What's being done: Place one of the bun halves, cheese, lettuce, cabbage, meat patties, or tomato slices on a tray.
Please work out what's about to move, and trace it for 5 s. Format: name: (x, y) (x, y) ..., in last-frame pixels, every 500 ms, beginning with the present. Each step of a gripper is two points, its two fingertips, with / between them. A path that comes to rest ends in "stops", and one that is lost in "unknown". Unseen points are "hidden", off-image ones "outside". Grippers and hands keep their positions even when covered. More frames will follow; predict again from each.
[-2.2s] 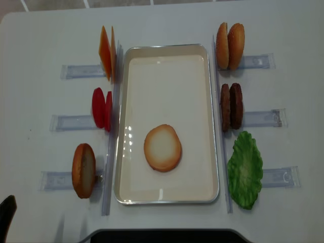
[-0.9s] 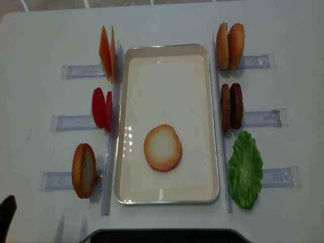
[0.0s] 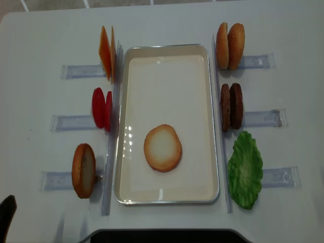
right gripper: outside outside (300, 141)/(305, 126) (281, 165)/(289, 157) (266, 167)/(276, 162) (241, 159)/(253, 160) (231, 153)/(243, 159) (228, 157)/(241, 162) (228, 157)/(241, 162) (229, 159)/(242, 163) (229, 163)/(242, 164)

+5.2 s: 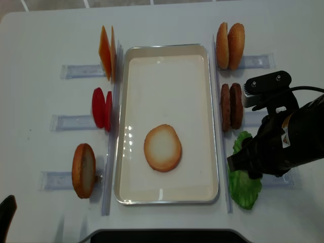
green lettuce leaf: (247, 169) (247, 170) (251, 165) (216, 156) (182, 147) (147, 138) (145, 136) (150, 140) (151, 140) stops
right gripper: (229, 165)/(242, 165) (230, 164)/(237, 163) (233, 156)/(238, 156) (205, 147)/(211, 145) (178, 137)/(183, 134) (150, 127)/(156, 123) (148, 127)/(153, 123) (152, 131)/(155, 127) (154, 130)/(157, 127) stops

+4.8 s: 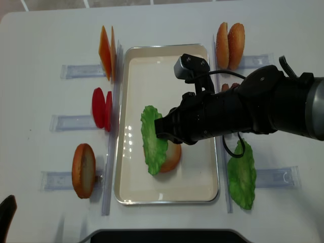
green lettuce leaf: (154, 140) (152, 141) (150, 143) (151, 146) (153, 148) (155, 154) stops
right gripper: (156, 129)/(160, 128) (154, 130)/(158, 129) (151, 133)/(155, 131) (147, 140)/(152, 139) (150, 147)/(154, 142) (154, 151)/(156, 137) (160, 153)/(158, 135) (216, 123)/(214, 104) (297, 120)/(311, 99) outside outside

